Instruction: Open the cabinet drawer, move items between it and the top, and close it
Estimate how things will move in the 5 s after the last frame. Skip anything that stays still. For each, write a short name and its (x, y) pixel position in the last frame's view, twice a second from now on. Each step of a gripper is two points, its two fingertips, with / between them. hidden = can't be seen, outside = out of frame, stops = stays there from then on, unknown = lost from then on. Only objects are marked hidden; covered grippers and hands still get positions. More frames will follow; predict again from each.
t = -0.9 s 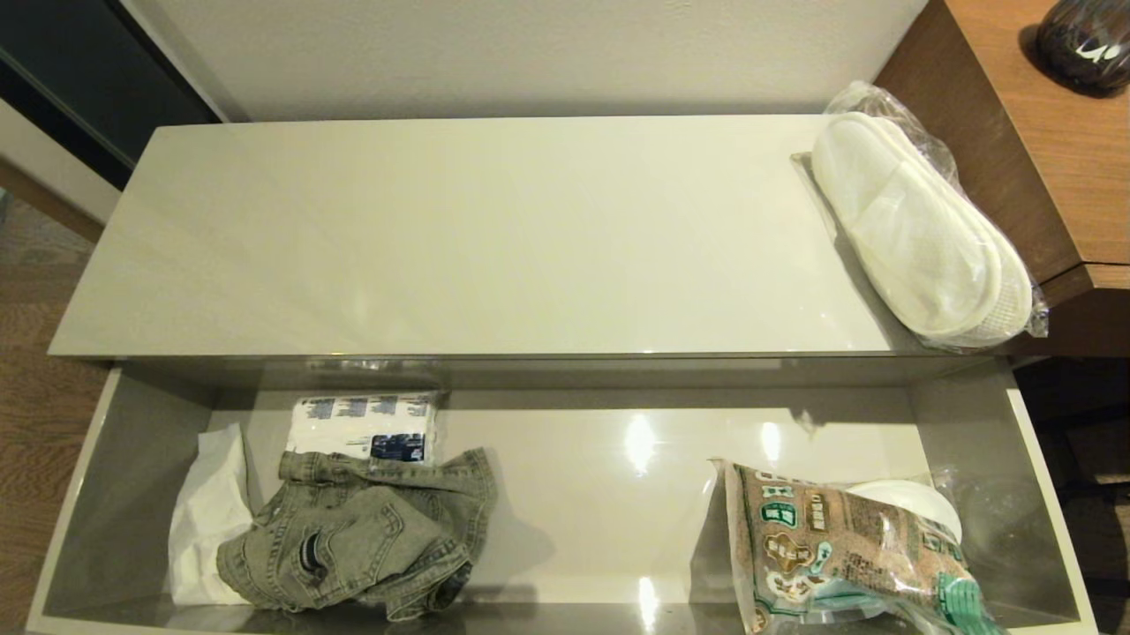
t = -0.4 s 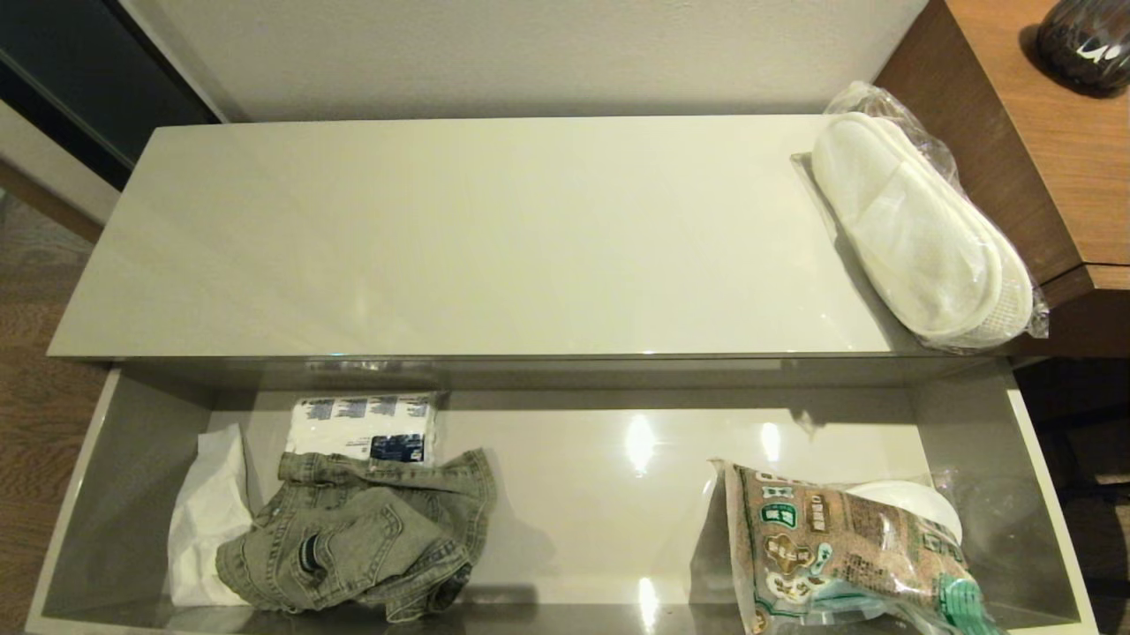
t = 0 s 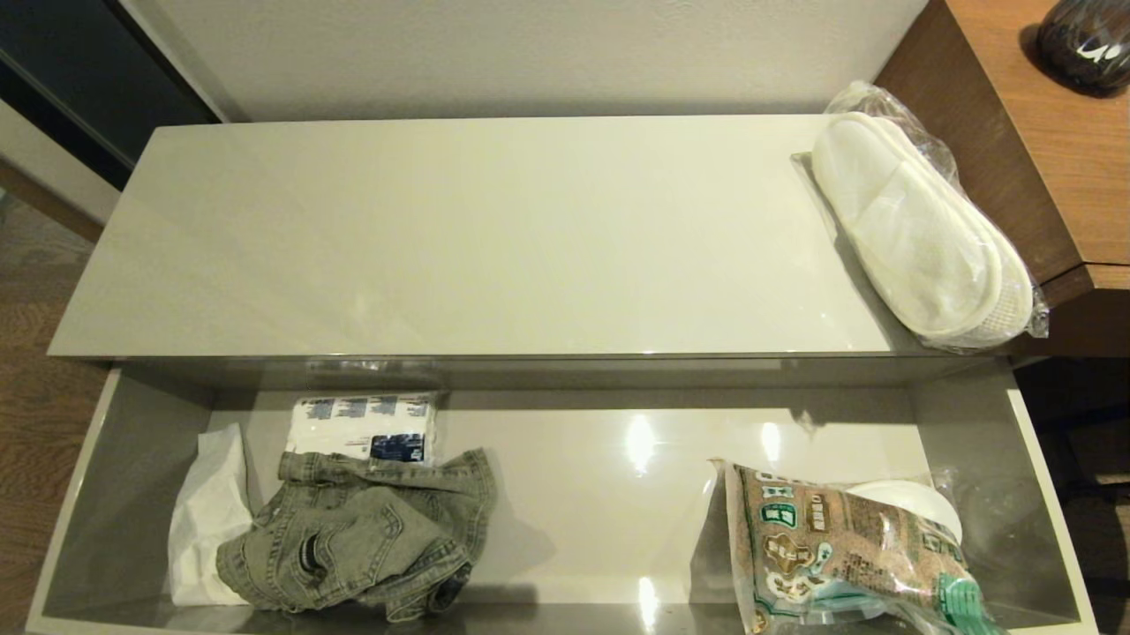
glossy cream cabinet drawer: (565, 515) (565, 515) (565, 515) (565, 515) (565, 515) (565, 515) (565, 515) (565, 515) (565, 515) (565, 515) (564, 480)
left gripper: outside outside outside outside outside outside outside (108, 566)/(237, 633) (176, 568)/(288, 633) (250, 575)/(335, 633) (267, 529)/(346, 613)

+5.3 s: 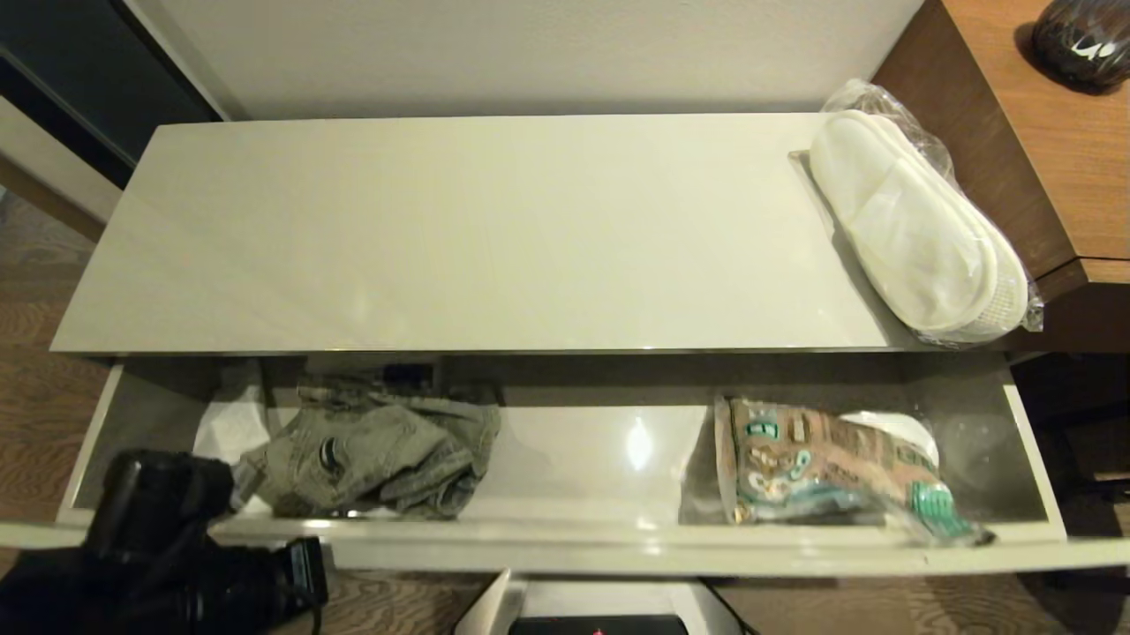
glossy cream cabinet drawer: (563, 444) (562, 375) (561, 362) stops
left gripper: (258, 473)/(339, 591) (143, 295)/(287, 428) outside outside outside outside outside outside outside outside outside

